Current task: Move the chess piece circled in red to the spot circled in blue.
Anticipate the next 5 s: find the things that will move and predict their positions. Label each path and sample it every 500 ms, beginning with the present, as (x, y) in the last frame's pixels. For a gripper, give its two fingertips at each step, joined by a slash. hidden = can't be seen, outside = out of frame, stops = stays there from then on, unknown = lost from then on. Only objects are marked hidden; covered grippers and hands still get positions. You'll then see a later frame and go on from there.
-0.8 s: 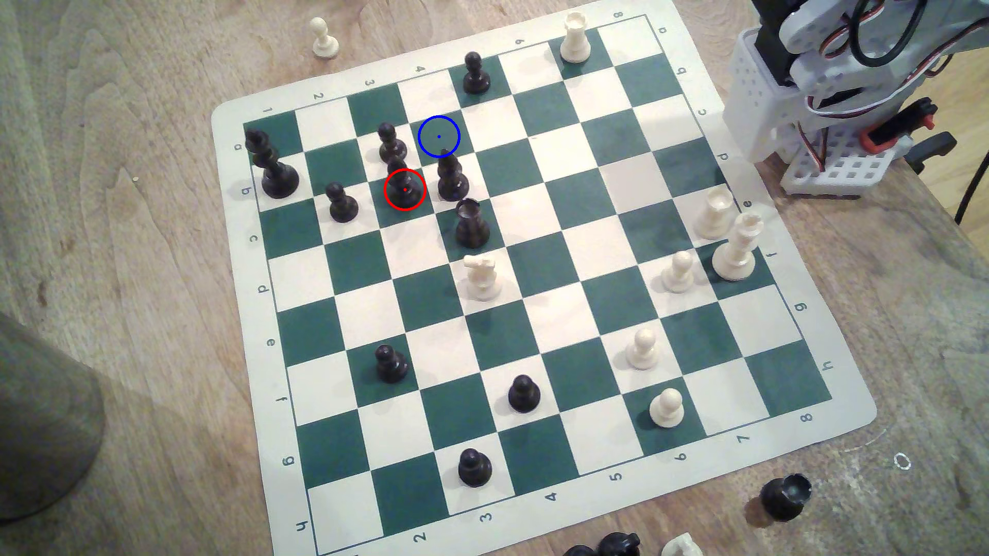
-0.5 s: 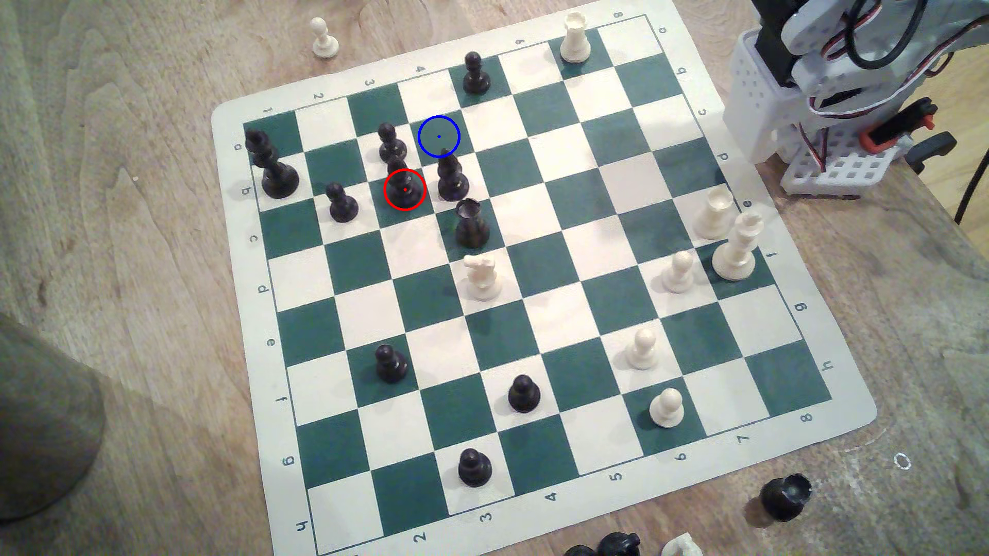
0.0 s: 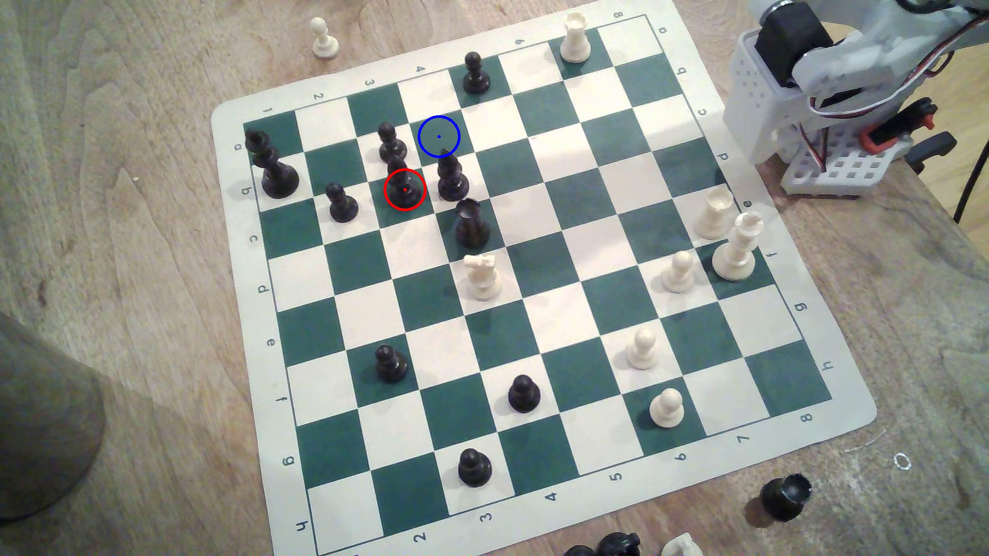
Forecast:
white robot gripper: outside outside outside (431, 60)/(422, 46) (414, 134)/(410, 117) (434, 196)/(427, 156) (411, 199)/(408, 156) (401, 186)/(400, 156) (397, 192)/(399, 164) (396, 197)/(400, 172) (396, 189)/(400, 173)

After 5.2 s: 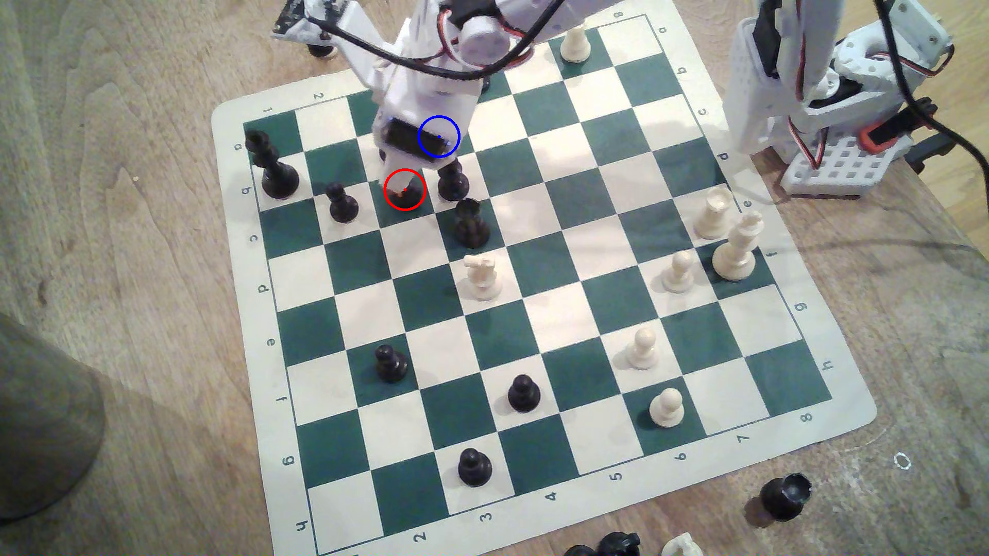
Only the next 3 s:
black chess bishop: (402, 182) (389, 137) (425, 96) (436, 119) (436, 123) stops
white robot gripper: (396, 188)/(400, 173) (382, 136)/(386, 124) (417, 97)/(423, 85) (430, 119)/(434, 107) (429, 124)/(434, 111) (428, 129)/(434, 116) (433, 141)/(436, 119)

